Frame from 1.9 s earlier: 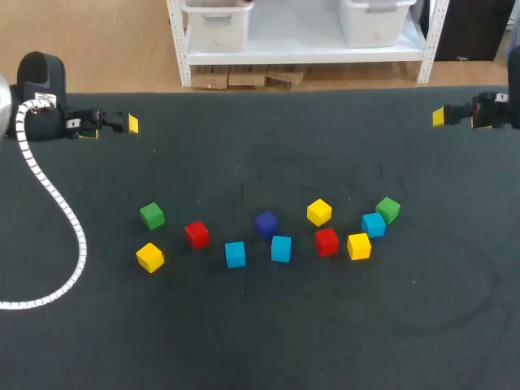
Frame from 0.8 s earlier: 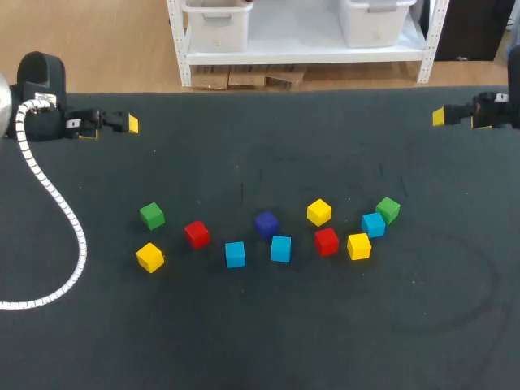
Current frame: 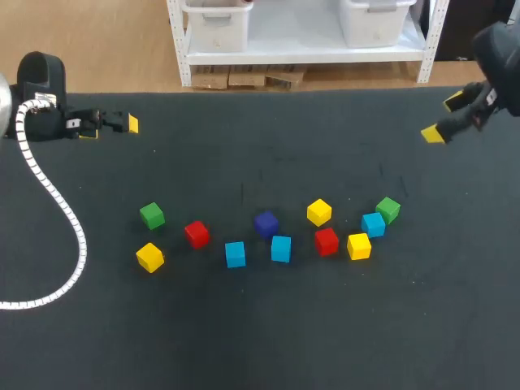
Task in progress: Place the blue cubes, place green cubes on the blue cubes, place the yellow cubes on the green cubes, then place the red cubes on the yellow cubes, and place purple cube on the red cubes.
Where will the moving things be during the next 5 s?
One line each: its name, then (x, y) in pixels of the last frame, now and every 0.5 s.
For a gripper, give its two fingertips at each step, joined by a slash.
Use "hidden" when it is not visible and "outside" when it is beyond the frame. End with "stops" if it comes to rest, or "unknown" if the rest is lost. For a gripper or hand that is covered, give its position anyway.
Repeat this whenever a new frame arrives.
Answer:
light blue cube: (281, 249) (281, 249) (281, 249) (281, 249) (281, 249) (281, 249) (281, 249) (281, 249) (282, 248) (282, 247) (286, 230)
robot's right gripper: (427, 137)/(448, 109) (417, 178)/(415, 138) (397, 203)/(392, 163) (359, 246)/(362, 203) (333, 265)/(339, 219) (308, 271)/(317, 225) (292, 271)/(301, 227) (285, 272)/(293, 229) (284, 266)/(290, 228) (287, 255)/(289, 240) (299, 236)/(302, 222)

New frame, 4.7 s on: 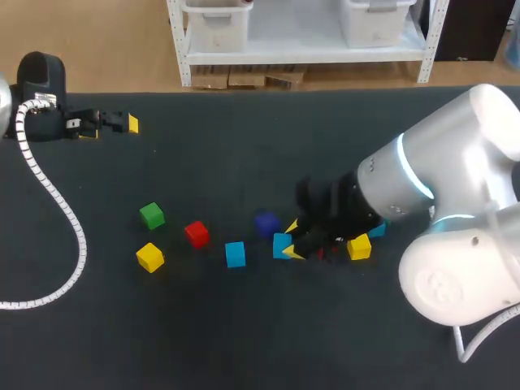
light blue cube: (283, 246) (289, 220) (295, 193) (293, 181) (278, 189) (272, 192) (269, 195) stops
robot's right gripper: (288, 252)/(290, 238) (313, 217)/(315, 203) (319, 192)/(321, 178) (297, 184)/(298, 170) (284, 194)/(285, 182) (278, 196)/(279, 184) (275, 198)/(275, 186) (275, 201)/(275, 189) (273, 203)/(273, 191) (272, 202)/(272, 190) (274, 212)/(274, 178)

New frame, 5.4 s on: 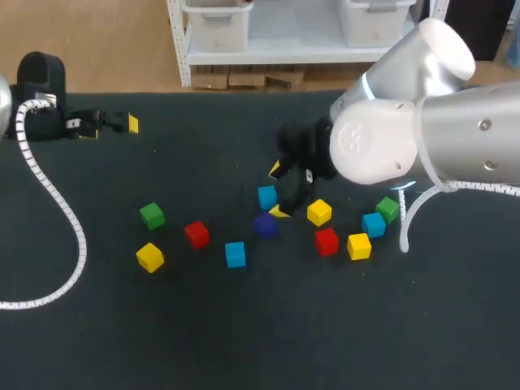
robot's right gripper: (274, 213)/(274, 178) (267, 210)/(268, 174) (261, 206)/(263, 170) (258, 204)/(261, 168) (261, 203)/(264, 168) (300, 165)/(305, 135) (345, 144)/(346, 111) (350, 141)/(351, 107) (337, 161)/(335, 124) (379, 196)/(368, 160) (380, 229)/(363, 192)

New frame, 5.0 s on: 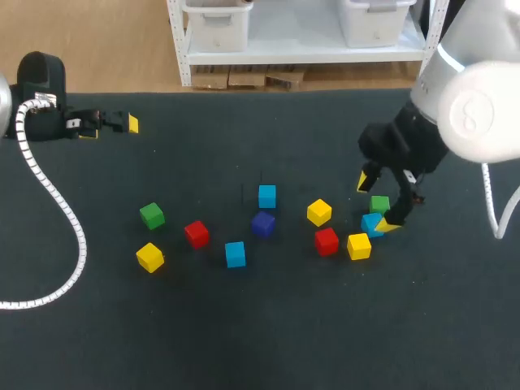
light blue cube: (373, 225) (373, 225) (373, 225) (373, 225) (373, 225) (373, 226) (368, 205) (335, 185) (304, 185) (294, 193) (291, 195)
green cube: (379, 207) (381, 208) (391, 206) stops
robot's right gripper: (380, 229)/(363, 192) (381, 253)/(365, 218) (387, 250)/(375, 214) (390, 245)/(377, 207) (386, 239)/(375, 210) (383, 231)/(378, 218) (381, 211)/(379, 198) (345, 188)/(345, 175) (307, 190)/(307, 177) (302, 197)/(301, 185) (298, 201)/(297, 189)

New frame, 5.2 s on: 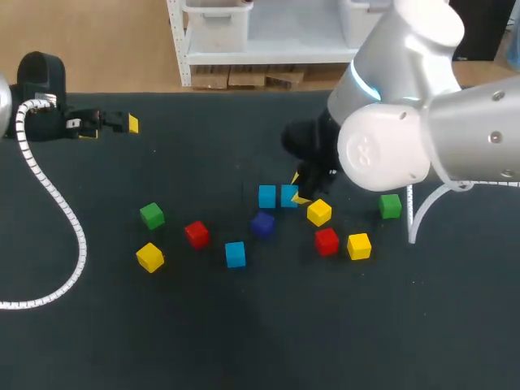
robot's left gripper: (95, 133)/(133, 128) (95, 133)/(133, 128) (95, 133)/(133, 128) (95, 133)/(133, 128) (95, 133)/(133, 128) (95, 133)/(133, 128) (95, 133)/(133, 128) (99, 135)/(136, 133) (119, 158)/(148, 179) (121, 155)/(138, 190) (122, 154)/(139, 188)
robot's right gripper: (297, 201)/(297, 188) (299, 200)/(299, 188) (298, 201)/(298, 189) (298, 202)/(297, 187) (299, 203)/(300, 170) (345, 188)/(339, 156) (386, 187)/(376, 152) (400, 190)/(390, 155) stops

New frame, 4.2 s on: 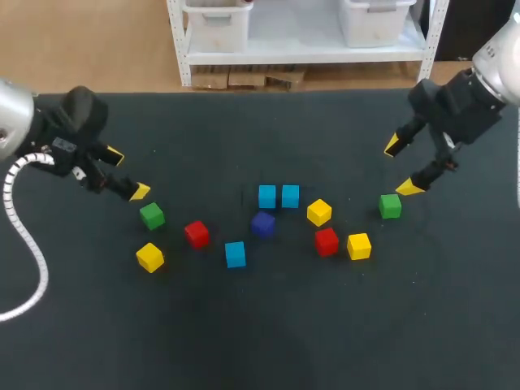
light blue cube: (235, 254) (235, 254) (235, 254) (235, 254) (235, 254) (235, 254) (235, 254) (235, 254) (236, 253) (226, 226) (229, 200)
robot's left gripper: (119, 161)/(143, 191) (121, 154)/(139, 188) (122, 154)/(139, 188) (158, 162)/(168, 204) (205, 183)/(208, 225) (217, 209)/(218, 249) (225, 231)/(228, 274) (227, 232)/(231, 274) (231, 245)/(232, 259) (220, 217)/(221, 232) (225, 191)/(224, 205)

